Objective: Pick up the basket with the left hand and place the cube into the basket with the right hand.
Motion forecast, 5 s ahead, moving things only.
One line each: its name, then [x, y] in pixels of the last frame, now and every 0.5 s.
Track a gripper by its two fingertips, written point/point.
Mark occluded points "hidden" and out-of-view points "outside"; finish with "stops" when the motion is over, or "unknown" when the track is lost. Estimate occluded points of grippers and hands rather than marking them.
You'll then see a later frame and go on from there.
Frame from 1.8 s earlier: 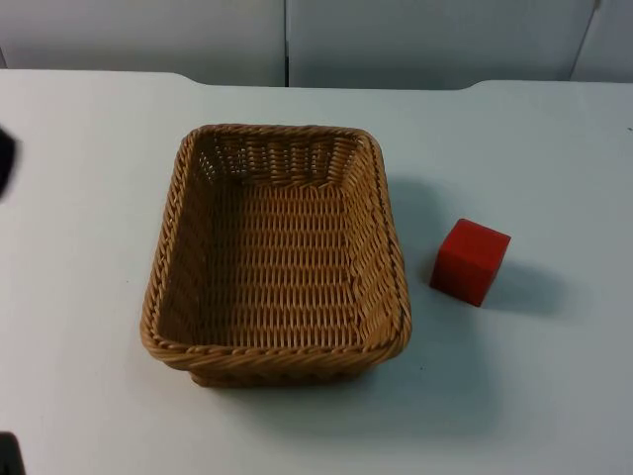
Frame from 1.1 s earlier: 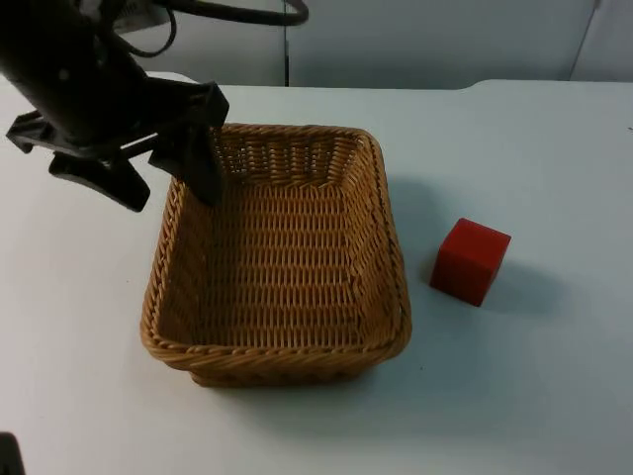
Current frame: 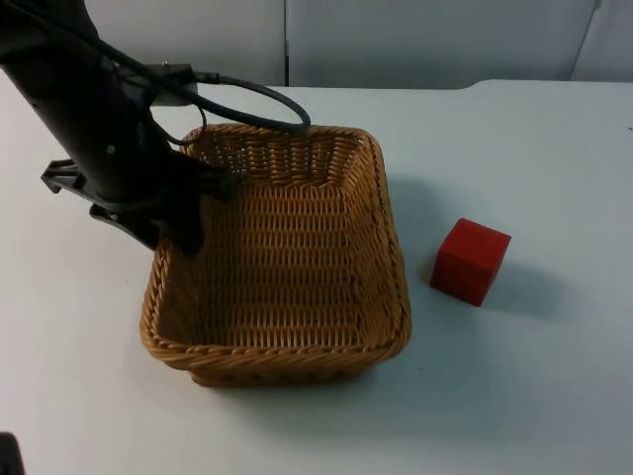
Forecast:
brown wicker basket: [277, 255] [235, 252] [243, 209] [250, 195] [247, 181] [242, 158] [239, 146] [240, 150] [245, 174] [246, 180] [246, 180]
left gripper: [161, 248]/[191, 247] [136, 224]/[161, 228] [143, 181]/[169, 184] [148, 168]/[174, 172] [145, 160]/[171, 162] [138, 143]/[164, 144] [134, 134]/[159, 134] [136, 137]/[161, 137] [143, 155]/[169, 158] [144, 159]/[171, 162] [144, 159]/[171, 162]

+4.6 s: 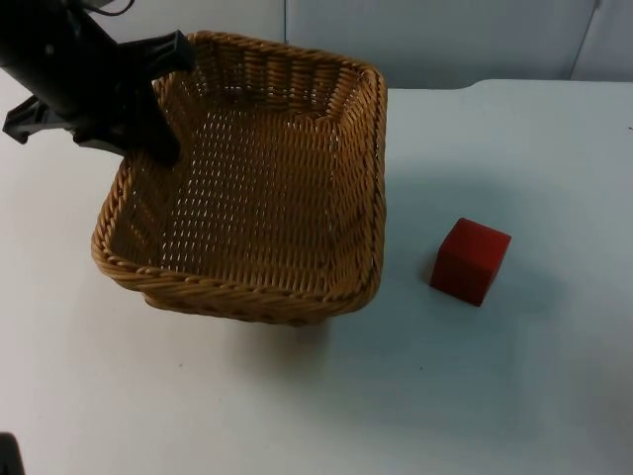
brown wicker basket: [246, 180] [246, 180] [246, 179] [245, 178] [240, 185] [241, 183] [241, 178] [239, 176] [237, 174] [238, 175] [279, 190]
red cube: [470, 261] [470, 261] [470, 261] [470, 261] [470, 261] [488, 119] [324, 21] [289, 83] [286, 185] [287, 208] [325, 215]
left gripper: [144, 159]/[171, 162] [144, 159]/[171, 162] [144, 159]/[171, 162] [143, 157]/[170, 160] [139, 160]/[165, 163] [140, 160]/[166, 163] [140, 156]/[167, 159] [139, 153]/[166, 156] [138, 151]/[164, 153] [139, 151]/[165, 154] [179, 176]/[205, 176]
right gripper: outside outside outside [482, 292]/[507, 254] [457, 284]/[480, 247] [478, 146]/[498, 112] [319, 38]/[334, 19] [302, 21]/[319, 11] [321, 27]/[342, 25] outside outside

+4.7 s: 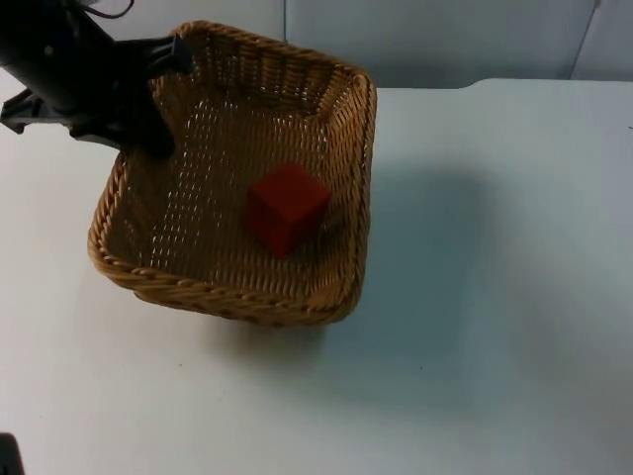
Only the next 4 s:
brown wicker basket: [238, 176] [307, 200] [309, 224] [311, 238] stops
red cube: [288, 210] [349, 218] [349, 239] [349, 251] stops
left gripper: [139, 151]/[166, 154] [206, 192]/[230, 190] [189, 184]/[229, 181] [181, 75]/[196, 72] outside outside outside outside outside

